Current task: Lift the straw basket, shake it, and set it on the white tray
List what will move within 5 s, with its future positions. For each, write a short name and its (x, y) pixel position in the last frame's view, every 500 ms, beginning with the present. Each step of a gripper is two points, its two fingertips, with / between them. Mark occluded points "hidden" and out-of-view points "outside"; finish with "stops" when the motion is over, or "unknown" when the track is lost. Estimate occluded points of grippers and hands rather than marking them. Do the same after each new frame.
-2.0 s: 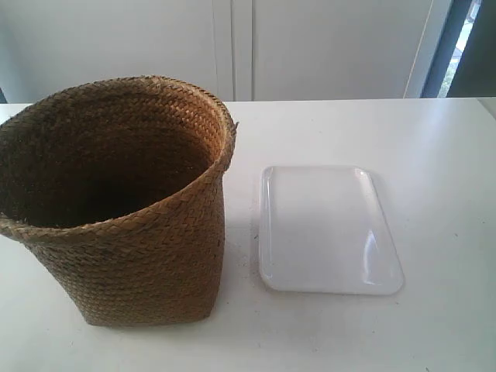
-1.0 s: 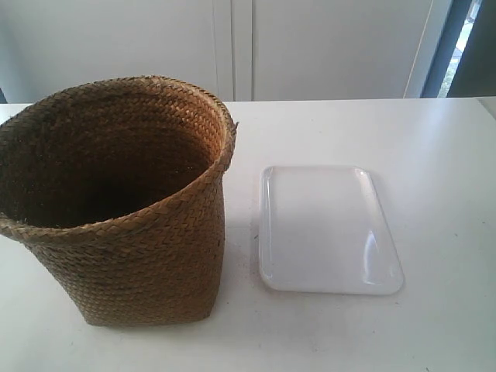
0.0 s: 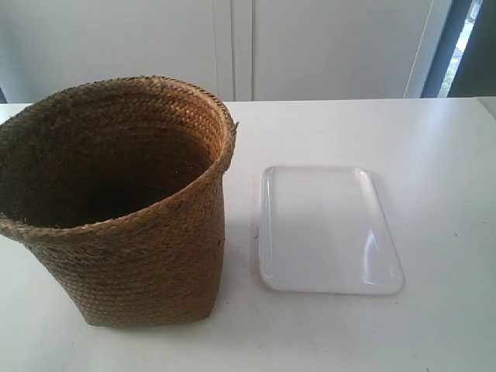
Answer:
robot's left gripper: outside outside outside outside outside outside/(4, 74) outside/(18, 118) outside/(42, 137) outside/(54, 134) (10, 157)/(60, 144) (40, 166)/(60, 159)
robot's right gripper: outside outside outside outside (321, 111)/(321, 111) (232, 85)/(275, 96) (201, 129)/(245, 139) (198, 145)/(241, 154) (191, 144)/(237, 149) (184, 174)/(228, 178) (188, 173)/(224, 176)

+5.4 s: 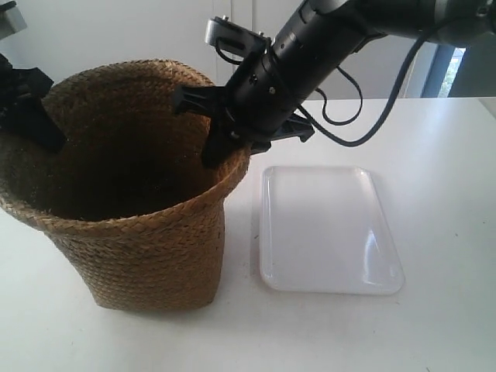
woven straw basket: (129, 184) (138, 165) (147, 146) (152, 134) (153, 127) (154, 120) (154, 117) (168, 130) (171, 172) (164, 166) (158, 138)
red cylinders: hidden hidden (194, 184) (195, 176) (198, 162) (200, 149) (202, 153) (207, 174) (208, 222) (208, 214) (194, 170)
robot's left gripper: (58, 152)/(70, 148) (63, 95)/(76, 93) (57, 101)/(72, 101) (46, 92)/(61, 92) (51, 94)/(65, 96) (35, 93)/(50, 95) (49, 117)/(63, 119) (62, 108)/(77, 109) (55, 123)/(69, 127) (48, 95)/(63, 97) (44, 136)/(60, 138)
robot's right gripper: (200, 166)/(208, 167) (232, 109)/(240, 109) (247, 151)/(256, 149) (260, 140)/(269, 138) (265, 134)/(274, 132) (258, 112)/(269, 110) (264, 117)/(274, 114) (292, 125)/(302, 121) (273, 135)/(283, 132) (280, 105)/(290, 102) (254, 127)/(265, 124)

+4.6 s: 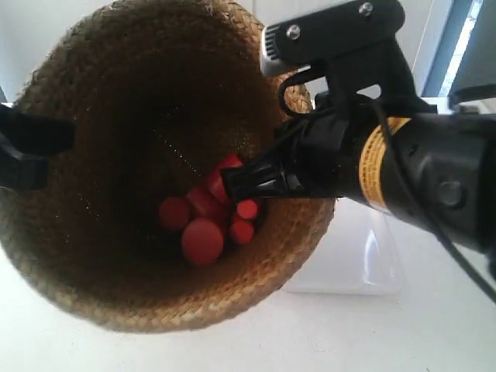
woven straw basket: (163, 164) (157, 139) (151, 149) (149, 127) (147, 135) (147, 155) (157, 146) (151, 159) (147, 189) (150, 173) (158, 171)
red cylinders: (208, 212) (194, 176) (194, 205) (192, 169) (189, 183) (191, 219) (203, 216) (201, 227) (192, 248) (194, 235) (201, 231)
robot's left gripper: (59, 124)/(74, 127) (18, 116)/(34, 119) (21, 110)/(36, 111) (20, 132)/(35, 133) (5, 96)/(21, 98) (23, 123)/(39, 126) (29, 105)/(45, 107) (45, 124)/(61, 127) (39, 153)/(54, 154) (40, 115)/(55, 116) (50, 142)/(66, 143)
robot's right gripper: (276, 134)/(286, 130) (251, 106)/(262, 103) (264, 111)/(274, 108) (261, 122)/(271, 119) (247, 101)/(258, 97) (247, 114)/(258, 110) (258, 100)/(269, 97) (269, 113)/(279, 110) (246, 150)/(256, 146) (250, 110)/(260, 106) (239, 149)/(249, 145)

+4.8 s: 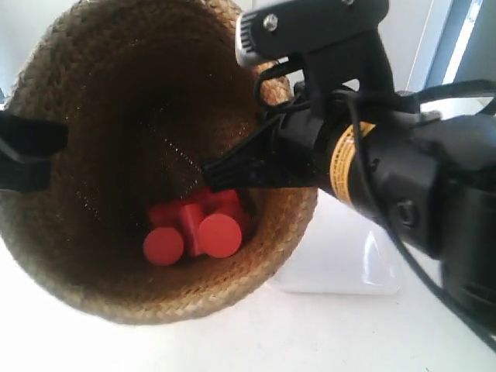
woven straw basket: (155, 160) (163, 189) (162, 180) (155, 173) (160, 164) (181, 148) (205, 130) (237, 116) (296, 122) (338, 141) (338, 148)
red cylinders: (195, 226) (209, 239) (198, 218) (192, 221) (202, 214) (215, 201) (225, 195) (242, 190) (287, 191) (316, 203) (315, 208)
robot's left gripper: (56, 133)/(71, 135) (70, 164)/(85, 165) (56, 136)/(71, 138) (58, 135)/(73, 136) (70, 163)/(85, 165) (73, 134)/(88, 134) (100, 98)/(116, 97) (114, 81)/(129, 80) (192, 86)/(206, 84) (232, 114)/(246, 113) (236, 111)/(250, 110)
robot's right gripper: (250, 131)/(260, 128) (257, 153)/(266, 150) (233, 145)/(243, 141) (262, 109)/(272, 106) (251, 139)/(260, 136) (274, 131)/(283, 128) (303, 113)/(313, 109) (339, 56)/(349, 53) (384, 76)/(393, 75) (419, 104)/(428, 104) (404, 121)/(412, 121)

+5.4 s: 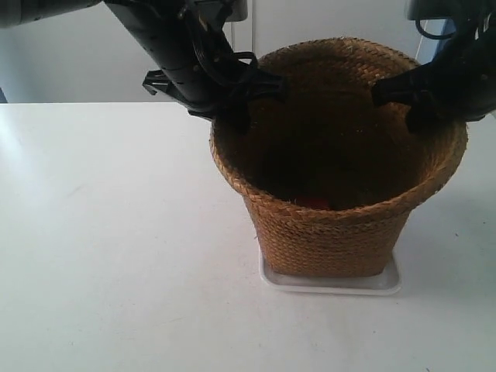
robot's left gripper: (245, 124)/(259, 123) (239, 121)/(269, 120) (222, 113)/(279, 112) (175, 62)/(234, 69) (142, 52)/(145, 54) outside outside outside outside outside outside
robot's right gripper: (409, 128)/(417, 128) (393, 131)/(426, 128) (389, 100)/(443, 94) (440, 16)/outside outside outside stops

